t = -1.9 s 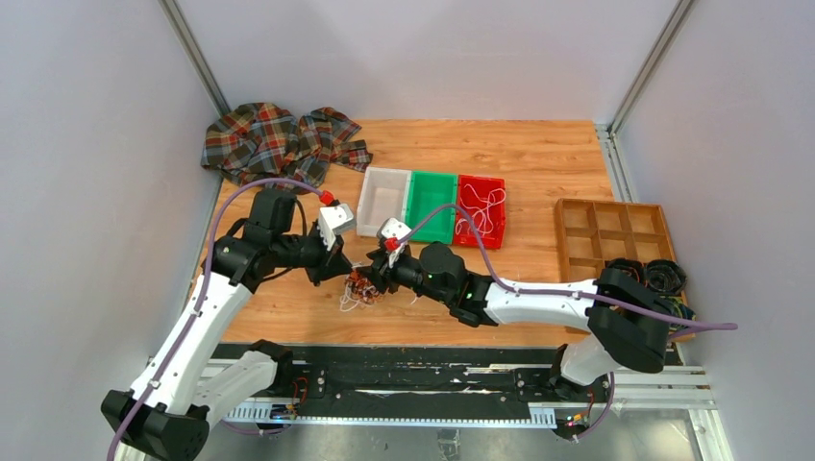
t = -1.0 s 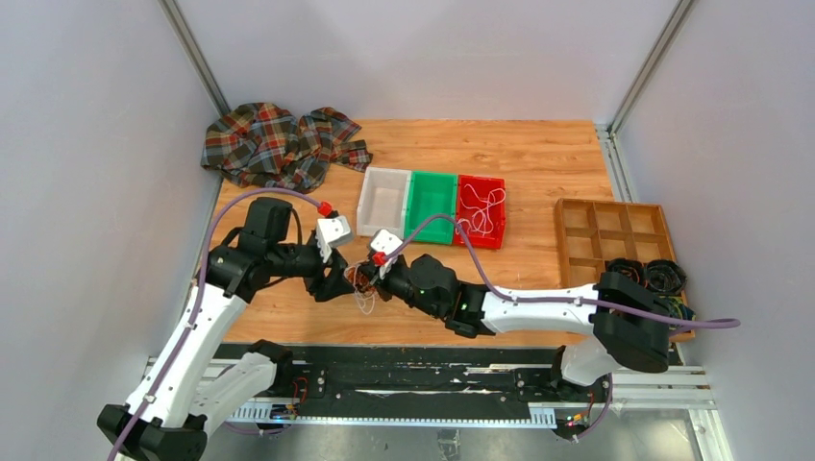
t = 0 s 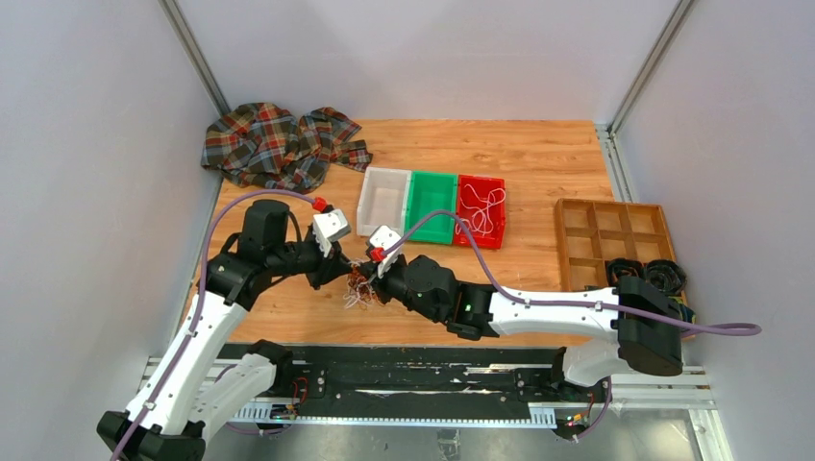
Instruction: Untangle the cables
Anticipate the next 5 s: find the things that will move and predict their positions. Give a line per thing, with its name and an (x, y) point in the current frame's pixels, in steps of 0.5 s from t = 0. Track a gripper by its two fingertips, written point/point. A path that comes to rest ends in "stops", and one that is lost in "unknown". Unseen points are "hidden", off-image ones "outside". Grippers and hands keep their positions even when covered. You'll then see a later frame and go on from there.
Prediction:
white cable: (355, 290) (350, 292) (348, 290) (345, 288) (351, 279) (354, 248) (351, 263) (347, 265) (353, 270) (351, 264) (353, 273)
white cable: (360, 289) (356, 290) (353, 285) (352, 279) (347, 318) (355, 269) (357, 295) (351, 286) (361, 315) (356, 285) (345, 323)
orange and black cable tangle: (360, 281) (356, 284) (354, 279) (357, 272) (347, 323) (351, 272) (351, 303) (345, 291) (359, 319) (352, 285) (348, 329)
robot's left gripper: (351, 265)/(353, 269) (352, 269)/(352, 270) (352, 266)/(353, 267) (356, 270)/(356, 270) (352, 247)/(352, 248) (337, 219)/(337, 220) (342, 232)/(343, 232) (343, 238)/(343, 239) stops
robot's right gripper: (357, 267)/(358, 266) (356, 267)/(357, 266) (351, 265)/(363, 253) (347, 254)/(363, 242) (381, 265)/(395, 259) (388, 263)/(406, 255) (359, 246)/(377, 225) (335, 239)/(353, 218) (363, 223)/(375, 214) (397, 229)/(401, 226) (393, 239)/(410, 226)

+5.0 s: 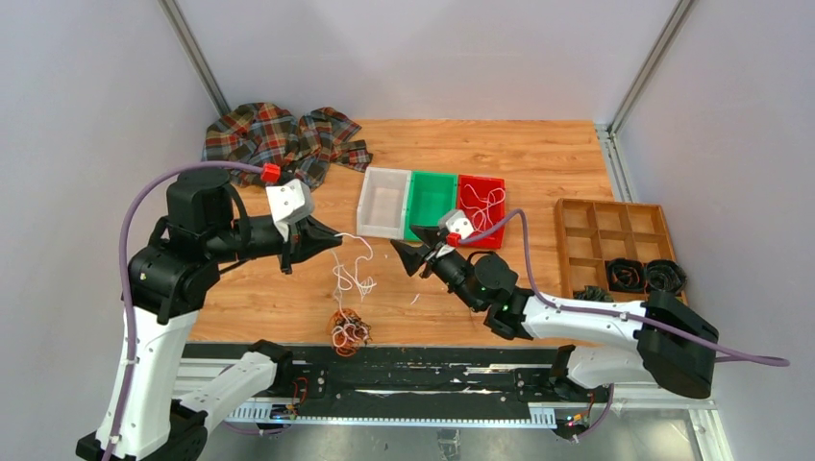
white cable: (353, 274) (350, 278) (351, 285) (353, 276) (349, 259) (338, 215) (284, 169) (279, 164) (321, 184) (352, 199) (409, 206)
white cable: (345, 325) (352, 300) (355, 308) (355, 288) (351, 287) (354, 281) (363, 282) (381, 288) (388, 290) stops
orange and black cable tangle: (348, 331) (349, 301) (353, 309) (344, 278) (342, 285) (346, 287) (352, 286) (358, 285) stops
robot's left gripper: (343, 239)/(343, 239) (345, 247)/(345, 247) (348, 249)/(348, 249) (347, 249)/(347, 249) (337, 231)/(337, 232) (319, 170)/(319, 170) (203, 62)/(204, 62) (252, 89)/(252, 89) (301, 142)/(301, 143) (311, 164)/(311, 165) (373, 222)/(377, 232)
robot's right gripper: (391, 240)/(407, 226) (340, 253)/(348, 229) (322, 259)/(323, 251) (326, 259)/(327, 257) (337, 266)/(338, 264) (349, 271)/(350, 269) (359, 279)/(363, 275) (367, 261)/(385, 241) (348, 238)/(360, 207) (354, 214)/(355, 213) (423, 166)/(424, 166)

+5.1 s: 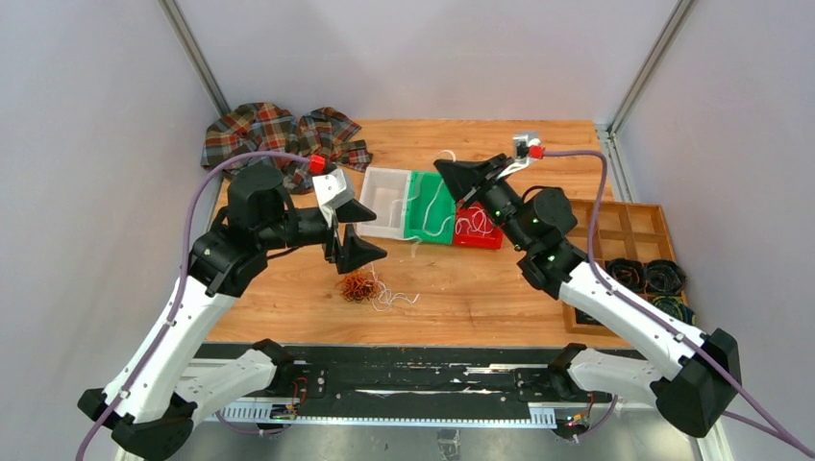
white cable: (430, 208) (483, 205) (476, 207) (480, 198) (486, 195) (485, 202) (482, 215) stops
robot's left gripper: (376, 217)/(387, 252) (353, 224)/(368, 266) (334, 227)/(354, 267) (330, 229)/(350, 270) (330, 228)/(350, 270) (328, 228)/(348, 269) (328, 232)/(348, 273) (329, 232)/(348, 273) (331, 231)/(349, 271) (320, 234)/(340, 266) (316, 236)/(338, 266)
robot's right gripper: (437, 159)/(438, 159) (482, 135)/(483, 135) (483, 140)/(484, 139) (481, 131)/(482, 131) (492, 109)/(493, 109) (477, 134)/(478, 134) (471, 164)/(472, 164) (471, 194)/(475, 193) (472, 180)/(487, 176) (390, 270)/(403, 254) (380, 286)/(382, 282)

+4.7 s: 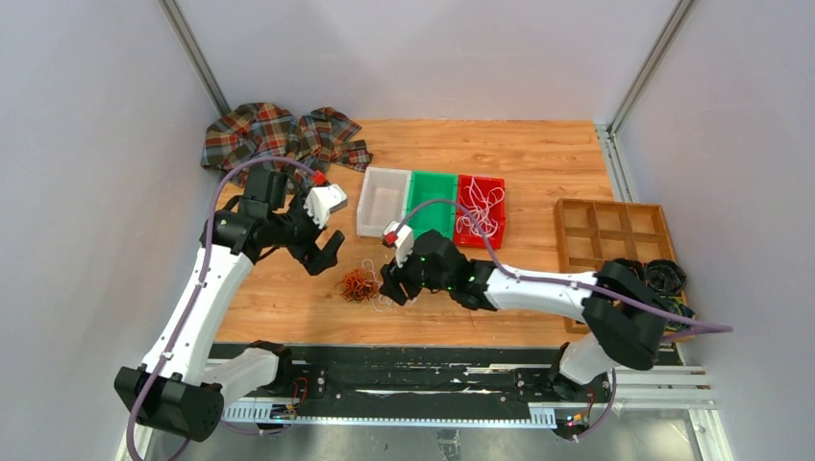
white cable: (388, 290) (391, 281) (395, 268) (378, 259) (353, 261) (351, 267) (337, 269) (334, 245) (332, 236) (330, 219) (327, 209)
orange and black cable tangle: (359, 285) (359, 285) (372, 283) (372, 280) (337, 282) (341, 287) (323, 299) (365, 330) stops
robot's left gripper: (315, 233)/(337, 262) (318, 236)/(339, 267) (326, 236)/(345, 268) (333, 228)/(350, 265) (333, 213)/(352, 252) (341, 229)/(354, 264) (349, 243)/(350, 244) (349, 239)/(350, 239) (350, 229)/(350, 229) (351, 224)/(351, 224) (351, 221)/(351, 221)
robot's right gripper: (380, 289)/(391, 273) (385, 282)/(386, 281) (386, 249)/(387, 248) (369, 216)/(369, 215) (337, 228)/(337, 226) (324, 231)/(325, 229) (321, 235)/(321, 231) (369, 252)/(379, 217) (354, 261)/(366, 228) (323, 259)/(330, 228) (306, 258)/(307, 241)

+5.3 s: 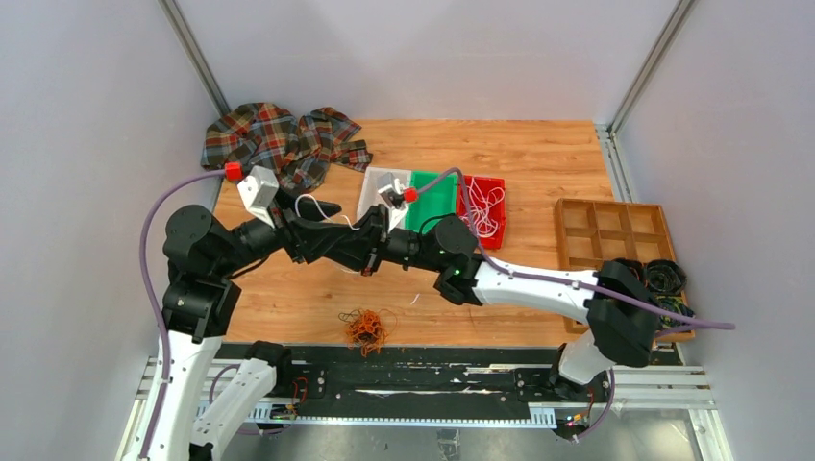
white cable: (325, 211) (429, 156) (475, 190) (476, 205) (477, 208) (480, 213) (482, 212) (482, 209) (479, 212) stops
robot's left gripper: (341, 206)/(353, 225) (313, 206)/(342, 238) (304, 220)/(331, 256) (306, 225)/(331, 260) (308, 226)/(332, 261) (308, 224)/(332, 260) (306, 226)/(330, 261) (307, 231)/(329, 267) stops
robot's right gripper: (315, 246)/(315, 245) (439, 173)/(440, 172) (493, 201)/(494, 201) (494, 204)/(497, 203) (492, 197)/(501, 195) (484, 206)/(485, 206) (476, 211)/(482, 210) (483, 194)/(499, 191) (492, 215)/(497, 214) (486, 217)/(487, 217) (476, 216)/(484, 214)

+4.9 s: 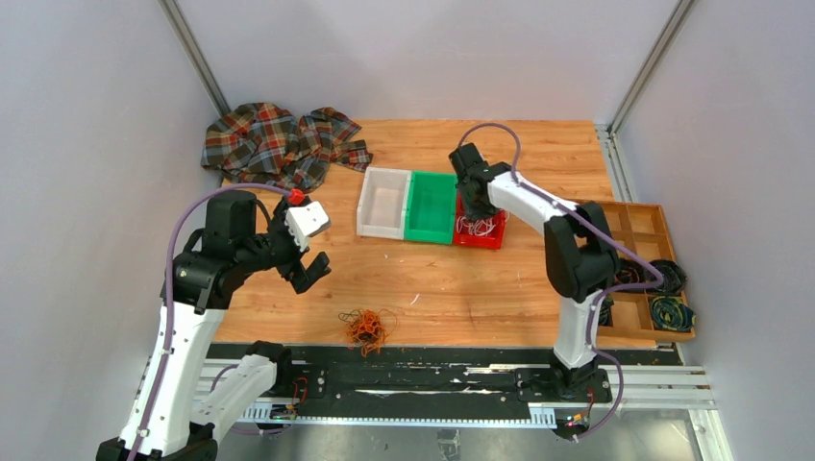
robot's left gripper: (309, 232)/(331, 269) (313, 232)/(334, 269) (314, 232)/(334, 270) (314, 232)/(334, 270) (314, 233)/(334, 271) (316, 233)/(335, 272) (316, 234)/(336, 272) (316, 234)/(336, 272) (316, 234)/(336, 272) (316, 234)/(336, 272) (321, 250)/(337, 286)
robot's right gripper: (476, 219)/(483, 217) (494, 200)/(511, 200) (499, 209)/(500, 209) (488, 205)/(489, 205) (475, 207)/(487, 204) (491, 206)/(503, 203) (496, 204)/(503, 201) (499, 200)/(500, 199) (481, 205)/(481, 204) (468, 214)/(473, 211) (455, 198)/(481, 187)

